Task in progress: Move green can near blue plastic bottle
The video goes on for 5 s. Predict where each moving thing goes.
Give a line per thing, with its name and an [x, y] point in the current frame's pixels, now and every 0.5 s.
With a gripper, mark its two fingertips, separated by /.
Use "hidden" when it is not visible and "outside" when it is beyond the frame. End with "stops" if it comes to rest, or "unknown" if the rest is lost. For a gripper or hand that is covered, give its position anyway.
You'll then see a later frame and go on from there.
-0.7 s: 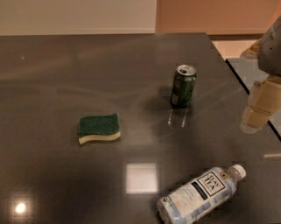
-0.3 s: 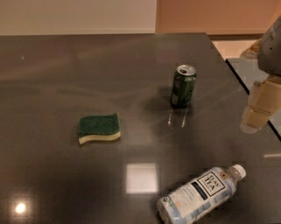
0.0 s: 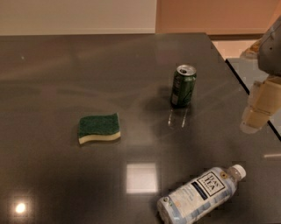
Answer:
green soda can: [183, 86] [183, 86] [183, 86] [183, 86] [183, 86] [183, 86] [183, 86] [183, 86] [182, 87] [184, 86] [190, 88]
robot gripper with tan fingers: [248, 129]/[242, 56] [231, 113]/[230, 48] [219, 103]/[221, 45] [208, 97]/[212, 47] [198, 97]/[204, 52] [191, 98]/[196, 54] [185, 97]/[190, 58] [182, 94]/[186, 63] [180, 89]/[185, 67] [182, 89]/[187, 65] [188, 92]/[193, 66]

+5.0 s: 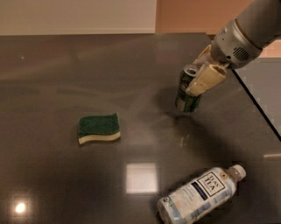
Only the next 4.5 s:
green soda can: [190, 88] [191, 100] [191, 111] [195, 121] [195, 130] [194, 137] [192, 142] [191, 146] [192, 147] [192, 148]
robot gripper with tan fingers: [188, 92]/[193, 66] [189, 105]/[193, 76] [189, 117]/[194, 86] [191, 129]/[197, 96] [192, 138]/[198, 104] [191, 145]/[197, 111] [189, 150]/[195, 116] [189, 158]/[195, 116] [192, 171]/[197, 109] [194, 180]/[199, 104]

